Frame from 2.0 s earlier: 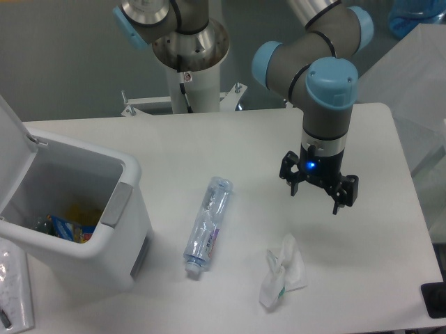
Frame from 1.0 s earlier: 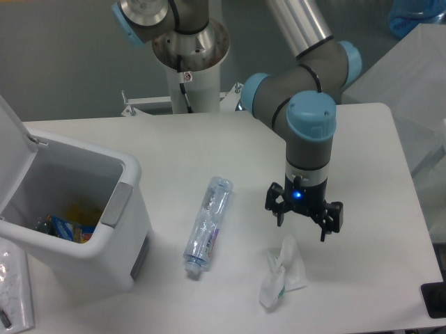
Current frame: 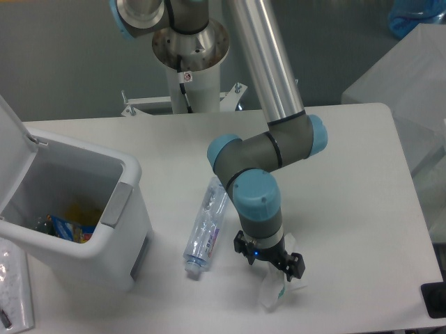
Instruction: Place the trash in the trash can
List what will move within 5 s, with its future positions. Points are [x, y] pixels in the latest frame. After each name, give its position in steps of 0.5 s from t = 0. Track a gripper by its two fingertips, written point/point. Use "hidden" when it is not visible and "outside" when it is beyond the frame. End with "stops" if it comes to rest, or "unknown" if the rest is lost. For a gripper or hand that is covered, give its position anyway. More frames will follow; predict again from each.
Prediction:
crumpled white plastic wrapper: [283, 272] [281, 273] [279, 280] [263, 294] [221, 279] [160, 248] [85, 214] [55, 204] [63, 212] [76, 215] [89, 218]
gripper: [291, 278]/[255, 263] [270, 277]/[270, 277] [271, 281]/[271, 281] [252, 291]/[252, 291] [211, 274]/[211, 274] [153, 243]/[153, 243] [71, 212]/[71, 212] [48, 189]/[29, 179] [67, 191]/[16, 159] [202, 237]/[149, 218] [248, 274]/[203, 263]

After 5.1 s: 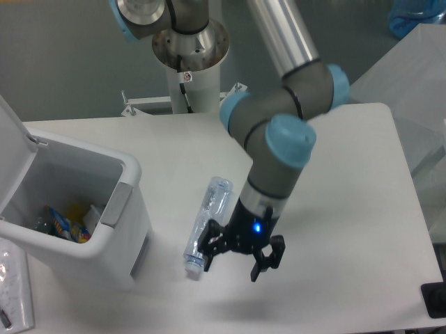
clear plastic bottle: [208, 225] [208, 225] [208, 225] [208, 225] [208, 231] [208, 244] [208, 257] [206, 265] [155, 231] [80, 206] [61, 202]
gripper: [254, 278]/[210, 269] [239, 282]/[200, 272] [214, 277]/[177, 266] [205, 268]/[177, 259] [195, 269]/[188, 267] [195, 273]/[192, 272] [196, 298]/[191, 297] [200, 299]/[194, 297] [142, 259]/[135, 255] [51, 217]/[44, 210] outside

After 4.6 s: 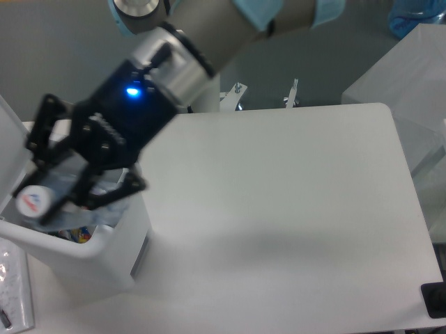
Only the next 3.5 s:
clear plastic bottle: [72, 203] [60, 201] [62, 206] [72, 208] [73, 204] [74, 199] stops
gripper: [39, 215]/[31, 207] outside [25, 225]/[7, 202] [48, 234]/[17, 193] [133, 247]/[91, 205] [242, 249]/[197, 215] [317, 238]/[271, 220] [341, 216]/[298, 200]

